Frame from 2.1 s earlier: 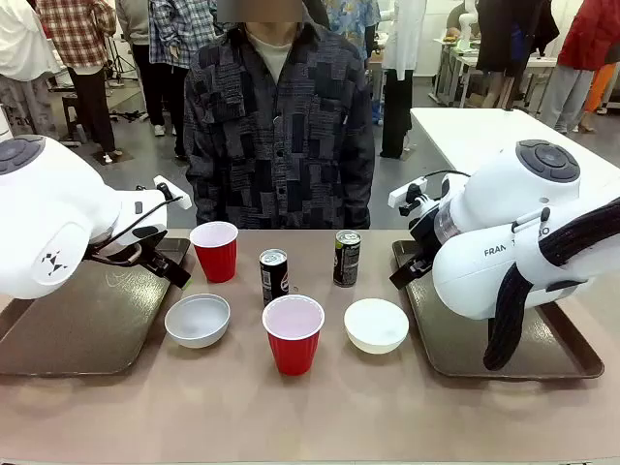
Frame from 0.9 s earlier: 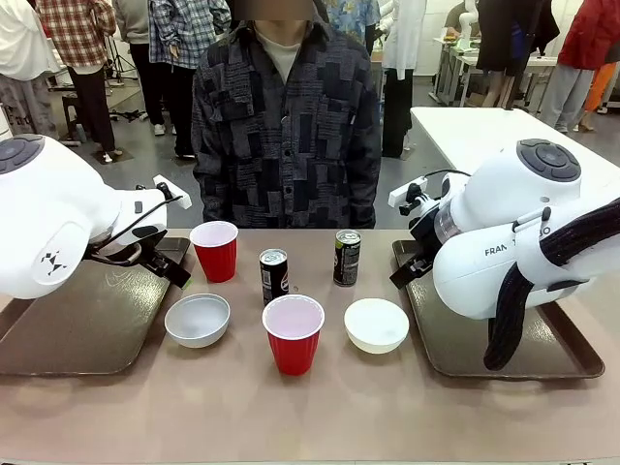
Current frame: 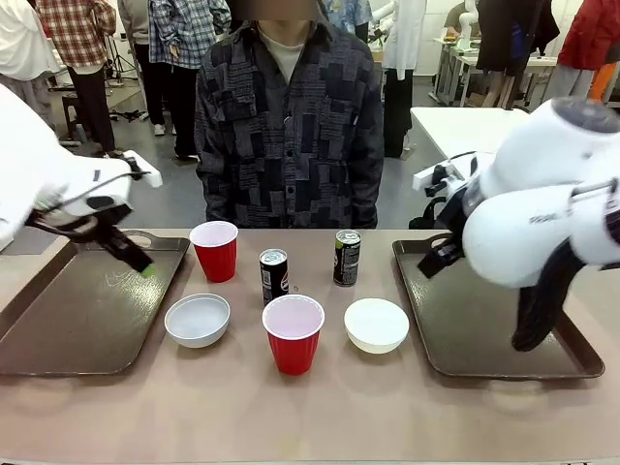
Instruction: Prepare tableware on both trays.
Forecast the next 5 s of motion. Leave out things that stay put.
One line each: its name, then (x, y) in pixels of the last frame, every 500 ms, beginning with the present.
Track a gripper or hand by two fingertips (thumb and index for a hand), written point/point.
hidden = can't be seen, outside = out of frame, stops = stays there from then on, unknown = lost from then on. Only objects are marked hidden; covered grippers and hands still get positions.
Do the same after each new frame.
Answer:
hand on the right: outside outside outside outside outside outside (339, 222)/(343, 229) (339, 212)/(350, 216) (336, 220)/(352, 224) (331, 245)/(348, 251) (334, 250)/(351, 256)
robot's left gripper: (153, 273)/(123, 249) (76, 286)/(52, 260) (75, 286)/(50, 262) (48, 268)/(33, 277) outside outside outside outside outside outside (77, 276)/(48, 282)
robot's right gripper: (456, 254)/(421, 276) (536, 289)/(495, 308) (537, 290)/(496, 309) (573, 301)/(549, 287) (618, 293)/(609, 259) outside outside stops

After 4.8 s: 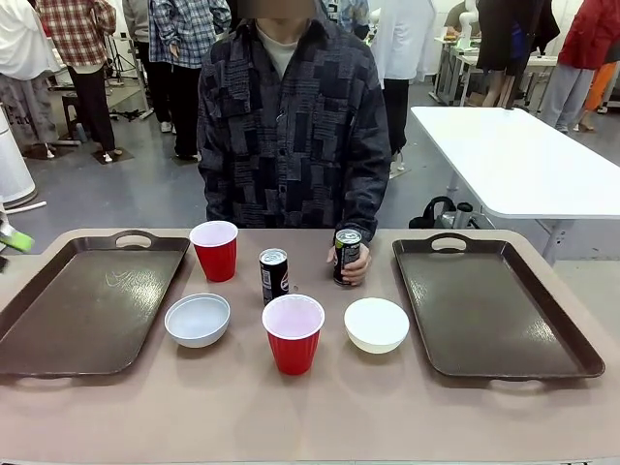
black Pepsi can: (347, 258) (361, 233) (433, 233) (479, 249) stops
pale grey bowl: (198, 321) (198, 321) (198, 321) (198, 321) (198, 321) (198, 321) (198, 321) (201, 317) (200, 313) (188, 276) (135, 232)
hand on the left: outside outside outside outside outside outside outside outside (216, 206)/(204, 215) (230, 220)/(203, 229) (239, 236)/(196, 250)
hand on the right: (328, 260)/(346, 267) (342, 235)/(359, 240) (418, 238)/(439, 237) (469, 239)/(492, 234) (463, 209)/(477, 212) outside outside outside outside outside outside
robot's left gripper: (28, 247)/(7, 266) (133, 290)/(99, 283) (178, 319)/(142, 304) (180, 320)/(143, 305) (185, 316)/(148, 299) (195, 309)/(166, 295) (192, 307)/(174, 300) (185, 307)/(178, 304) (180, 301)/(179, 300) (175, 275)/(173, 275) (102, 221)/(100, 221)

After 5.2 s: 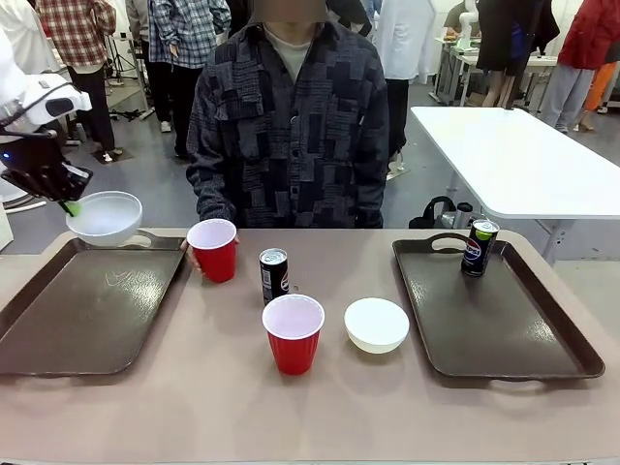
red plastic cup: (213, 250) (226, 204) (225, 172) (154, 187) (118, 219) (96, 252) (91, 259) stops
pale grey bowl: (105, 219) (101, 218) (17, 247) (2, 255) (9, 265) (17, 277) (34, 291) (55, 297) (67, 306) (74, 311) (74, 311)
hand on the left: (238, 240)/(192, 258) (248, 192)/(213, 224) (243, 166)/(220, 192) (182, 176)/(142, 205) (136, 185)/(110, 208) (99, 193)/(96, 206) outside outside outside outside outside
robot's left gripper: (78, 213)/(77, 212) (73, 210)/(71, 210) outside outside outside outside (2, 280)/(1, 279) (28, 287)/(27, 287) (58, 303)/(40, 299) (59, 302)/(30, 295) (50, 291)/(5, 278)

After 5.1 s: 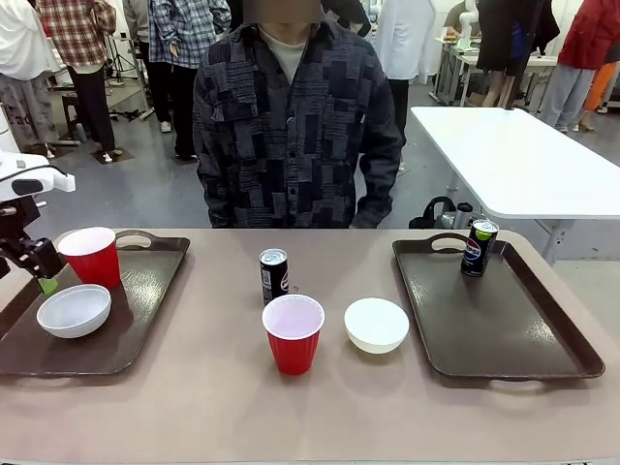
red plastic cup: (294, 333) (294, 333) (292, 334) (291, 335) (293, 315) (281, 169) (270, 101) (327, 151) (421, 232) (466, 285) (465, 285)
hand on the right: outside (341, 207)/(339, 219) (320, 248)/(331, 265) (299, 289)/(322, 312) (284, 303)/(316, 332) (297, 167)/(275, 194) (301, 103)/(248, 121) (336, 148)/(322, 166) (395, 223)/(447, 241) (435, 284)/(488, 294) (418, 235)/(443, 246)
robot's left gripper: (49, 289)/(7, 276) (66, 288)/(19, 275) (71, 273)/(14, 261) (73, 279)/(17, 267) (73, 279)/(17, 267) (73, 279)/(17, 267) (73, 279)/(17, 267) (78, 268)/(31, 271) (73, 232)/(39, 257) (61, 219)/(30, 251) (66, 221)/(35, 252)
robot's right gripper: outside outside outside outside outside outside outside outside (595, 263)/(566, 234) (597, 292)/(556, 271) outside/(614, 274)

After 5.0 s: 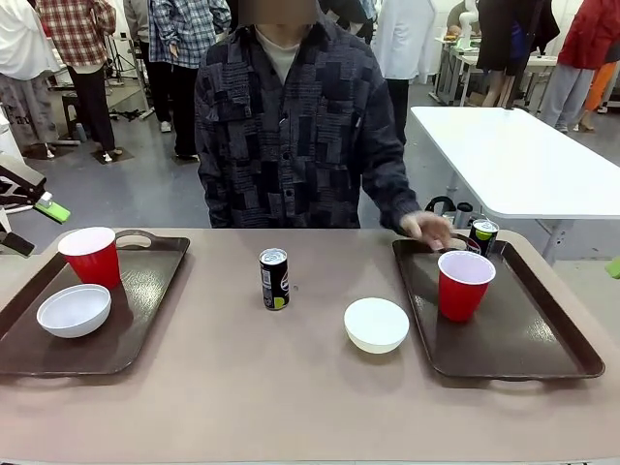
black Pepsi can: (274, 279) (274, 279) (274, 279) (274, 279) (274, 279) (274, 279) (274, 279) (274, 279) (274, 279) (272, 251) (268, 143)
hand on the left: outside outside outside outside outside outside outside outside (290, 270)/(274, 286) (284, 237)/(276, 259) (263, 125)/(292, 150)
robot's left gripper: (66, 221)/(35, 252) (65, 221)/(34, 252) (18, 203)/(6, 242) (173, 160)/(157, 210) (159, 162)/(144, 212) (157, 162)/(142, 212) (126, 169)/(118, 217) (84, 169)/(83, 215) (80, 164)/(79, 210) stops
robot's right gripper: outside/(614, 274) outside/(580, 276) (536, 286)/(490, 273) (521, 298)/(470, 290) (524, 297)/(473, 287) (523, 297)/(472, 287) (465, 301)/(413, 300) (431, 305)/(381, 305) (423, 315)/(381, 317) (418, 323)/(387, 324) (409, 329)/(393, 330)

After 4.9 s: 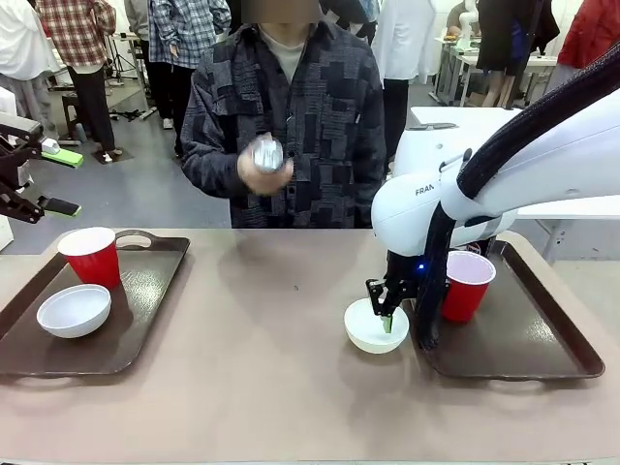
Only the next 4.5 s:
black Pepsi can: (267, 157) (272, 87) (223, 150) (179, 210) (158, 245) stops
red plastic cup: (465, 285) (465, 285) (465, 285) (465, 285) (465, 285) (465, 285) (456, 280) (432, 268) stops
white bowl: (376, 325) (370, 326) (402, 320) (458, 320) (517, 327) (522, 317) (520, 303) (519, 309) (516, 322) (515, 330)
hand on the left: (265, 137)/(291, 165) (256, 78)/(295, 90) (225, 134)/(229, 153) (193, 194)/(172, 210) (174, 238)/(143, 242) (198, 238)/(172, 244) (232, 229)/(219, 237) outside outside outside
robot's right gripper: (412, 329)/(391, 330) (401, 326)/(400, 326) (409, 319)/(408, 319) (494, 316)/(492, 316) (557, 326)/(555, 326) (550, 323)/(549, 323) (556, 299)/(555, 299) (553, 313)/(552, 312) (553, 331)/(551, 331) (566, 340)/(532, 334)

